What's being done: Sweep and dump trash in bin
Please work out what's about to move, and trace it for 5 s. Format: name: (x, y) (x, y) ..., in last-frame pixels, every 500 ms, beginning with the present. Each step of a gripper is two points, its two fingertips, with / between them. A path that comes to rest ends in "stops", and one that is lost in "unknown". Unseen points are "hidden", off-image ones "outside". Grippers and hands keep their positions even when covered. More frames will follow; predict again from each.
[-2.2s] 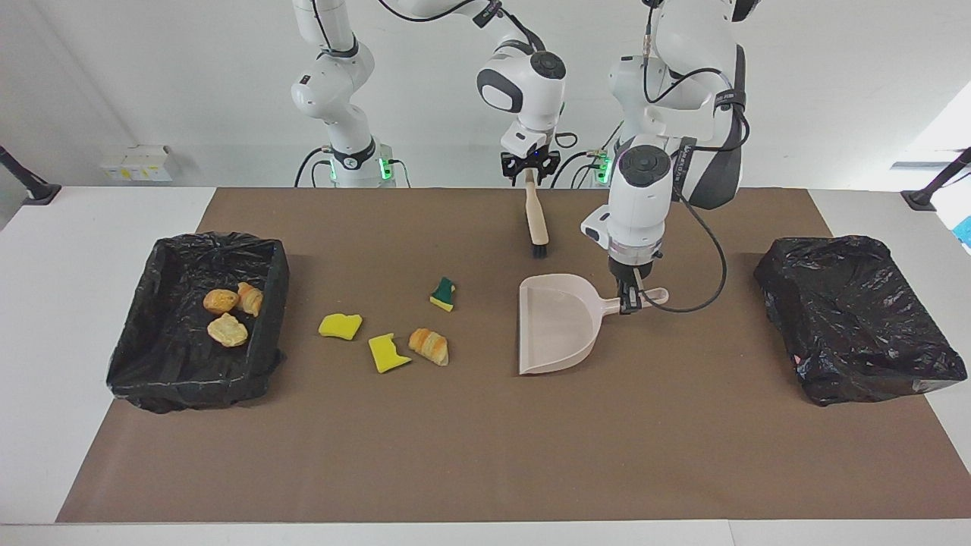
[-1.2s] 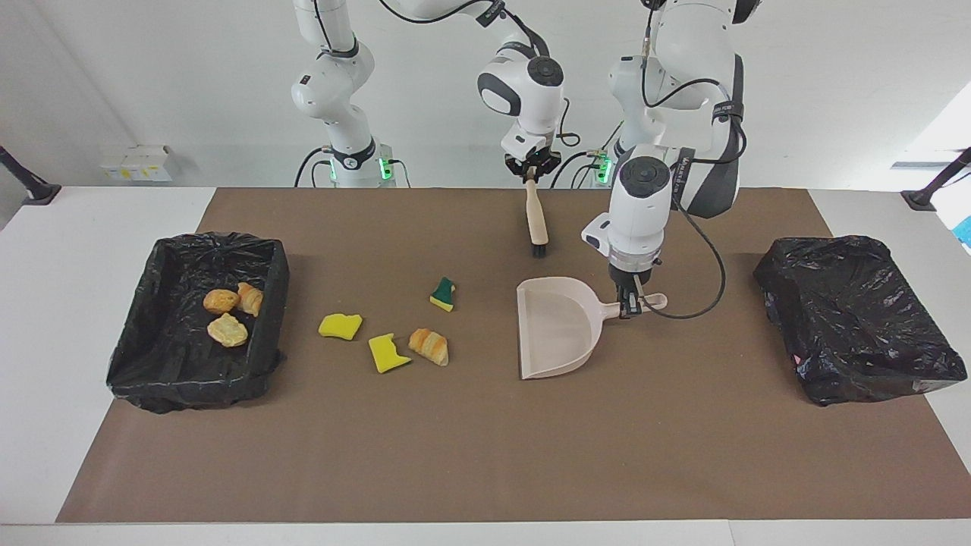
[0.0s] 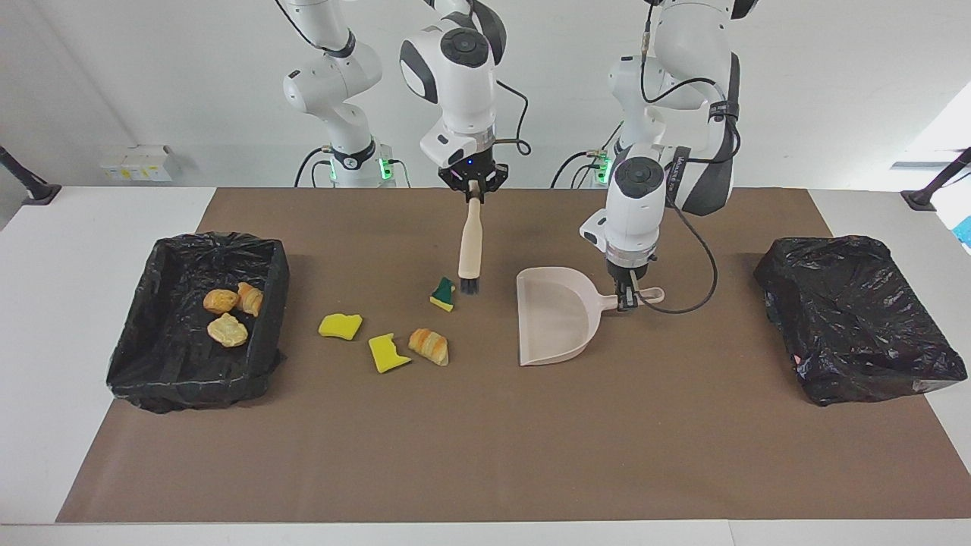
wooden-handled brush: (470, 238) (426, 274) (344, 306) (298, 320) (338, 330) (405, 328) (464, 319) (471, 308) (451, 286) (421, 255) (421, 243)
yellow sponge piece: (340, 325) (340, 325) (340, 325) (340, 325) (366, 320) (419, 307) (449, 299) (456, 297) stops
notched yellow sponge piece: (387, 353) (387, 353) (387, 353) (387, 353) (387, 353) (434, 352) (490, 343) (536, 334) (562, 328) stops
green and yellow sponge piece: (443, 294) (443, 294) (443, 294) (443, 294) (443, 294) (448, 289) (450, 276) stops
striped croissant piece: (429, 346) (429, 346) (429, 346) (429, 346) (429, 346) (459, 342) (503, 336) (538, 313) (558, 295) stops
robot's right gripper: (469, 201)/(481, 202) (385, 253)/(397, 255) (294, 268)/(306, 269) (298, 279)/(310, 280) (354, 287)/(364, 287) (427, 281)/(438, 279) (501, 272)/(511, 270) (515, 262)/(526, 261) (446, 241)/(457, 244) (443, 212)/(451, 218) (449, 215)/(456, 219)

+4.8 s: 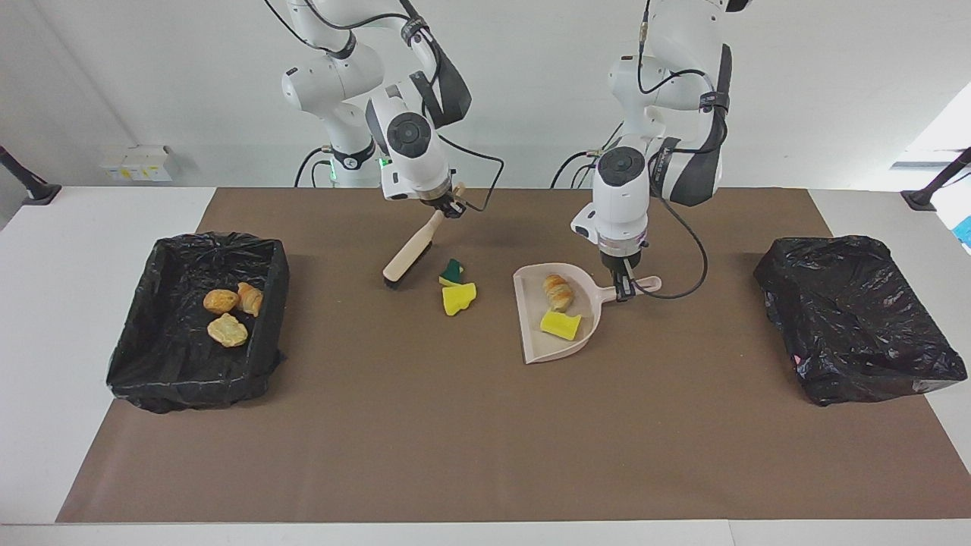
wooden-handled brush: (417, 244) (442, 258) (482, 276) (521, 276) (527, 271) (481, 260) (474, 245) (481, 237) (505, 231) (517, 226) (527, 224)
pale pink dustpan: (566, 309) (564, 307) (564, 306) (564, 306) (564, 306) (564, 306) (582, 303) (659, 287) (754, 264) (814, 252) (875, 266)
yellow sponge piece: (458, 297) (467, 303) (498, 313) (530, 320) (532, 320) (532, 320) (550, 318) (629, 305) (729, 280) (790, 266) (852, 278)
notched yellow sponge piece: (560, 325) (558, 322) (561, 322) (568, 323) (570, 322) (570, 322) (590, 318) (674, 302) (776, 278) (839, 265) (904, 277)
green and yellow sponge piece: (451, 273) (465, 280) (502, 290) (536, 296) (542, 295) (542, 294) (558, 291) (628, 276) (717, 250) (774, 235) (837, 248)
striped croissant piece: (557, 291) (557, 289) (557, 288) (559, 288) (560, 288) (558, 288) (574, 285) (643, 269) (729, 244) (784, 230) (849, 242)
robot's left gripper: (618, 290)/(621, 301) (617, 289)/(621, 300) (618, 288)/(621, 299) (618, 288)/(621, 299) (618, 288)/(621, 299) (618, 288)/(621, 299) (626, 283)/(631, 294) (710, 259)/(718, 269) (801, 233)/(815, 244) (904, 216)/(921, 227) outside
robot's right gripper: (441, 209)/(449, 214) (463, 232)/(471, 236) (492, 245)/(502, 247) (539, 233)/(549, 234) (522, 228)/(532, 228) (471, 220)/(482, 219) (460, 198)/(470, 197) (458, 198)/(468, 197) (479, 198)/(488, 196) (510, 187)/(519, 186) (517, 191)/(529, 190)

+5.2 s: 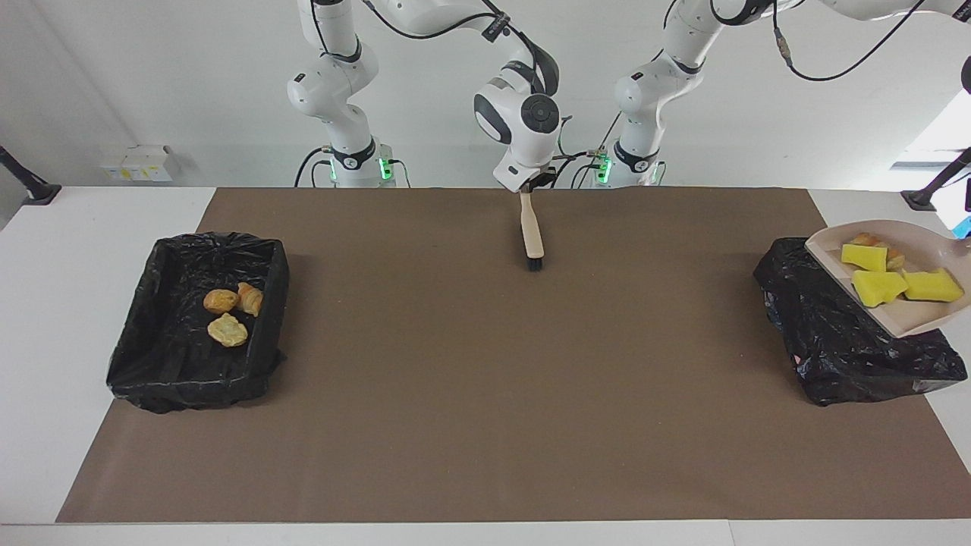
pale pink dustpan: (901, 275) (931, 287) (944, 278) (945, 258) (936, 250) (891, 268) (797, 305) (681, 343) (609, 364) (561, 381) (535, 381)
yellow sponge piece: (878, 287) (903, 303) (889, 320) (895, 320) (895, 320) hidden (895, 320) stops
notched yellow sponge piece: (932, 285) (953, 296) (942, 290) (942, 272) (888, 282) hidden (874, 288) stops
green and yellow sponge piece: (865, 256) (892, 273) (859, 294) (854, 291) (839, 287) hidden (837, 287) stops
striped croissant piece: (877, 250) (907, 264) (874, 276) (864, 260) (865, 274) hidden (884, 282) stops
robot's left gripper: outside outside outside outside outside outside (846, 242)/(864, 251) (700, 269)/(718, 273) (596, 305)/(612, 305) (549, 321)/(564, 322) (528, 324)/(544, 325)
robot's right gripper: (514, 188)/(535, 187) (494, 189)/(532, 188) (464, 201)/(505, 201) (441, 209)/(484, 209) (364, 241)/(410, 238) (264, 254)/(315, 253) (210, 225)/(263, 233) (218, 208)/(269, 216) stops

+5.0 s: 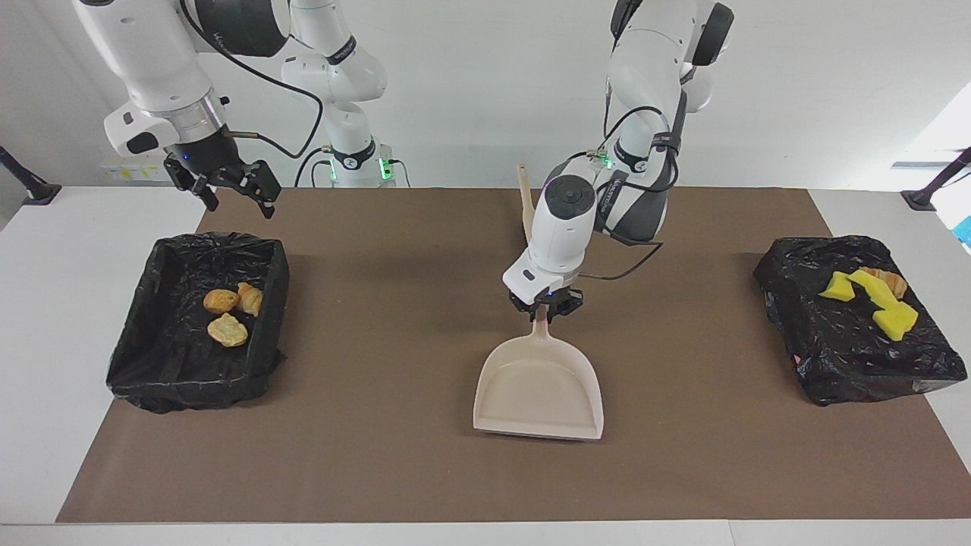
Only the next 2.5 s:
robot's left gripper: (527, 324)/(543, 325) (533, 323)/(575, 324) (628, 250)/(677, 248) (682, 218)/(731, 217) (737, 185)/(791, 184) (760, 181)/(814, 183)

